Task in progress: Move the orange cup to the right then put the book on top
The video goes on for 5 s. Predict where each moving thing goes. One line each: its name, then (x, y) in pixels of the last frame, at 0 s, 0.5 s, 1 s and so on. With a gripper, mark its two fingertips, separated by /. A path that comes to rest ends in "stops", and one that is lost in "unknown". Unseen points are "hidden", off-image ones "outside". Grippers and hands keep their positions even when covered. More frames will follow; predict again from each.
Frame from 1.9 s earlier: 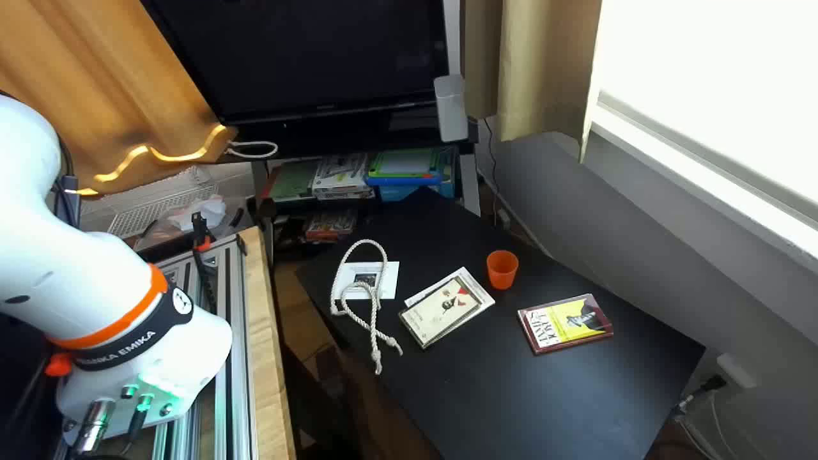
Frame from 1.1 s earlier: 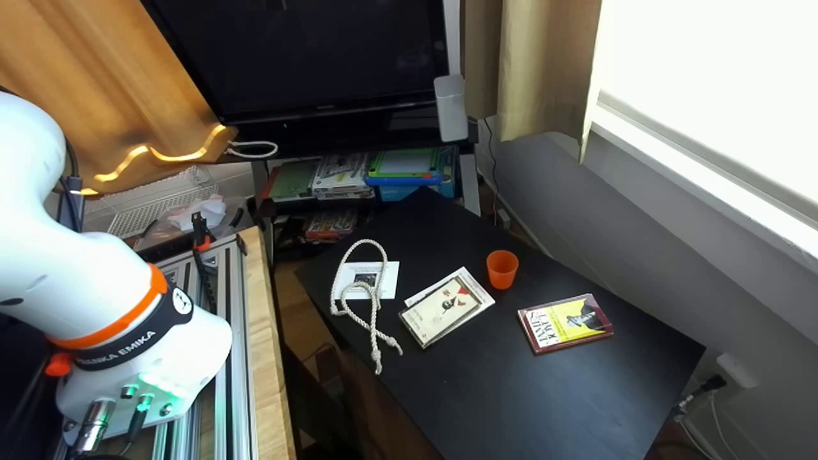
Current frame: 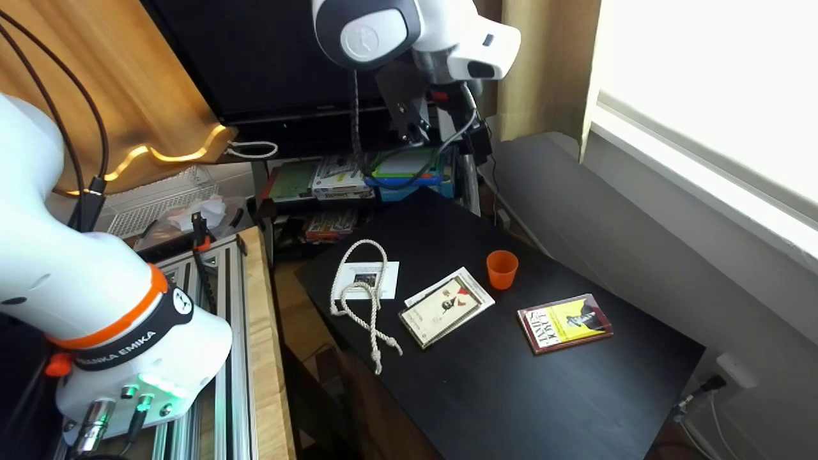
gripper: (482, 159)/(462, 128) (476, 161)/(458, 130) (469, 174)/(451, 143) (469, 227)/(449, 198) (474, 247)/(454, 219) (476, 244)/(457, 215) (483, 254)/(462, 226) (503, 270)/(481, 246) (510, 282)/(490, 257) (518, 285)/(500, 260) (514, 288)/(502, 270)

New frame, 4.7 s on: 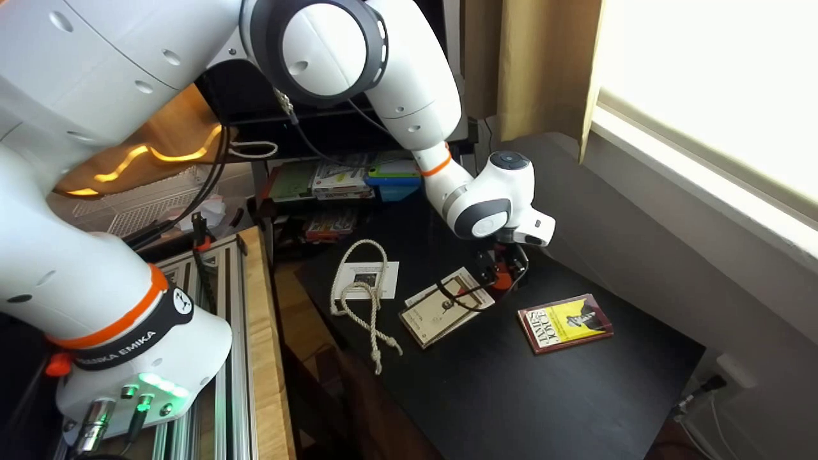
orange cup: (502, 270) (502, 272) (500, 282) (497, 296) (499, 312) (492, 319) (490, 323) (483, 320) (473, 313) (479, 305) (492, 313)
cream paperback book: (446, 309) (446, 309) (443, 310) (439, 311) (433, 312) (426, 311) (422, 310) (420, 308) stops
white book with colourful cover picture: (445, 303) (445, 303) (443, 304) (442, 305) (440, 307) (436, 308) (434, 308) (432, 306) (430, 304) stops
gripper: (517, 288)/(500, 262) (512, 288)/(505, 276) (511, 282)/(510, 281) (505, 296)/(504, 294) (507, 322)/(506, 321) (499, 326)/(498, 325) (493, 328)/(493, 326) (497, 340)/(496, 338) (479, 321)/(479, 320) (485, 308)/(484, 307) (501, 323)/(499, 319)

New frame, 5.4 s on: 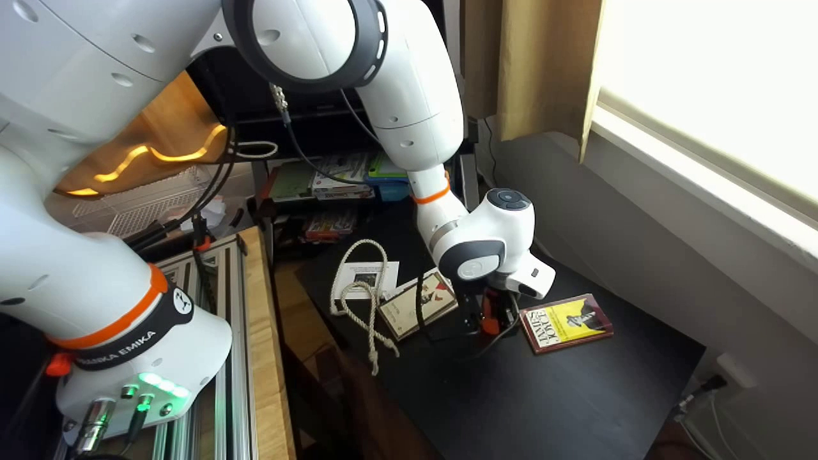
gripper: (504, 335)/(496, 316) (513, 332)/(498, 299) (474, 292)/(458, 259) (434, 303)/(416, 269) (428, 313)/(410, 280) (429, 312)/(410, 280) (427, 319)/(409, 288) (432, 323)/(413, 294) (431, 333)/(412, 304) (432, 338)/(413, 309) (434, 340)/(415, 312)

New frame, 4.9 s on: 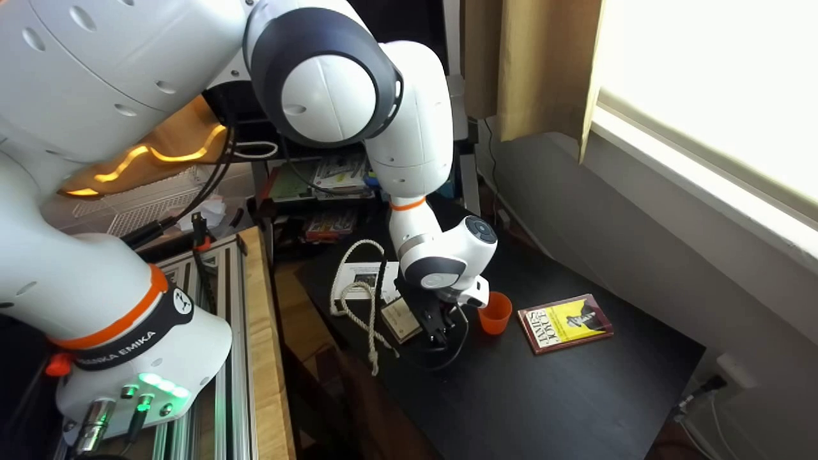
cream paperback book: (422, 308) (425, 313) (427, 317) (427, 320) (429, 323) (430, 323) (432, 323) (436, 321) (444, 317) (451, 309) (458, 297)
gripper: (433, 339)/(414, 311) (438, 346)/(418, 317) (440, 351)/(420, 321) (441, 359)/(422, 327) (444, 366)/(425, 334) (446, 361)/(426, 330) (439, 353)/(420, 320) (427, 358)/(408, 326) (418, 357)/(408, 339) (413, 352)/(408, 343) (424, 340)/(420, 333)

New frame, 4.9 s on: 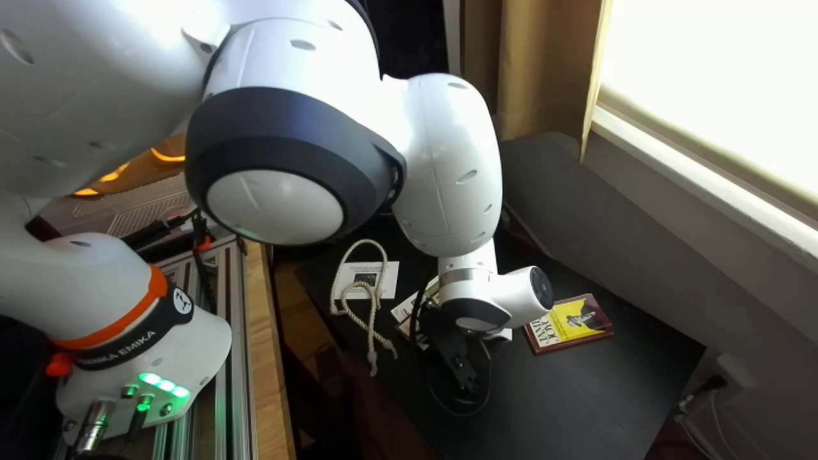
cream paperback book: (456, 300) (467, 277) hidden hidden hidden hidden hidden (489, 290) (495, 290) hidden hidden
gripper: (423, 343)/(418, 335) (433, 325)/(428, 318) (440, 303)/(434, 297) (445, 295)/(439, 288) (448, 303)/(442, 295) (452, 306)/(446, 299) (457, 317)/(451, 310) (465, 314)/(459, 307) (472, 312)/(467, 306) stops

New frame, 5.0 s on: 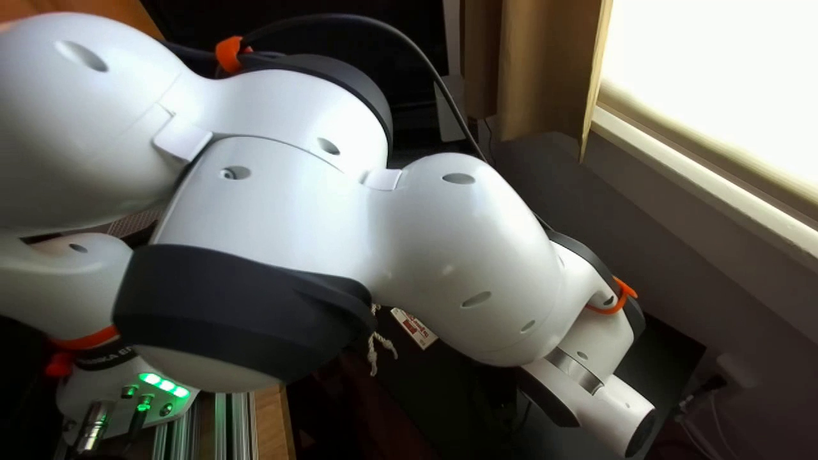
gripper: (469, 316)/(467, 309) (469, 319)/(467, 312) (472, 322)/(470, 314) (471, 322)/(469, 314) (470, 322)/(469, 315) (469, 325)/(468, 316) (471, 337)/(468, 314) (474, 346)/(470, 313) (485, 354)/(481, 317) (495, 357)/(490, 312) (487, 335)/(480, 287)

